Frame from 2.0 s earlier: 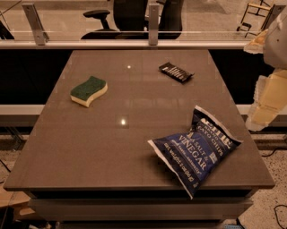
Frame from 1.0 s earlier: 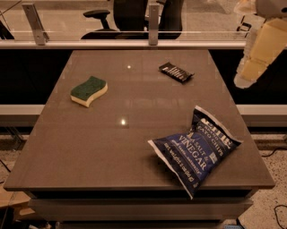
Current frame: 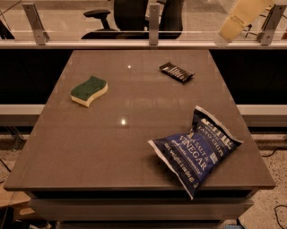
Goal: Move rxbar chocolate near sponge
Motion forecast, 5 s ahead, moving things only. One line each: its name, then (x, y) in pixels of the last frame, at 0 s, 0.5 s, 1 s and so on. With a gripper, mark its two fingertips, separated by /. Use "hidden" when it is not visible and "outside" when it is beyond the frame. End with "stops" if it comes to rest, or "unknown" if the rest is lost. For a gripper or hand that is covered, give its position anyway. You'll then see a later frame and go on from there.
robot gripper with yellow fingers: (220, 42)/(231, 0) (211, 33)/(228, 0) (209, 25)/(231, 0) (195, 19)/(226, 0) (180, 17)/(220, 0) (168, 21)/(216, 1) (167, 34)/(212, 13) (164, 38)/(208, 20) (161, 42)/(204, 27) (156, 47)/(197, 32) (153, 52)/(195, 37)

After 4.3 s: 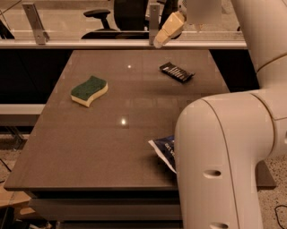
robot gripper with yellow fingers: (157, 45)/(198, 30) (154, 50)/(196, 35) (154, 58)/(194, 44) (154, 66)/(193, 53) (154, 72)/(192, 60) (153, 77)/(191, 66) (157, 81)/(190, 69) (161, 82)/(188, 69) (165, 80)/(186, 68) (172, 76)/(183, 68) (172, 76)/(183, 68)

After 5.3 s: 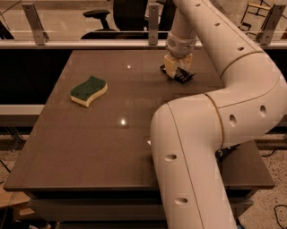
black rxbar chocolate bar: (177, 72) (177, 72) (177, 72) (177, 72) (177, 72) (177, 72) (178, 72) (175, 70) (173, 67) (174, 62) (174, 56)
robot gripper with yellow fingers: (172, 76)/(183, 68) (172, 76)/(183, 68) (172, 76)/(183, 68) (172, 76)/(183, 68) (172, 76)/(183, 68) (173, 76)/(184, 68) (174, 76)/(184, 68) (171, 73)/(183, 65) (169, 70)/(181, 62) (169, 65)/(182, 57) (169, 60)/(183, 51)

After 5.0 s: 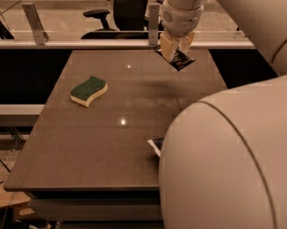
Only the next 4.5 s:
black rxbar chocolate bar: (174, 56) (162, 62) (150, 68) (140, 74) (133, 77) (128, 82) (128, 87) (127, 93) (127, 93) (125, 95)
robot gripper with yellow fingers: (169, 60)/(183, 51) (158, 66)/(170, 57) (146, 73)/(158, 62) (137, 78)/(148, 67) (130, 81)/(141, 71) (126, 86)/(136, 76) (126, 92)/(136, 82) (126, 97)/(135, 88) (126, 98)/(135, 88) (123, 100)/(133, 90)

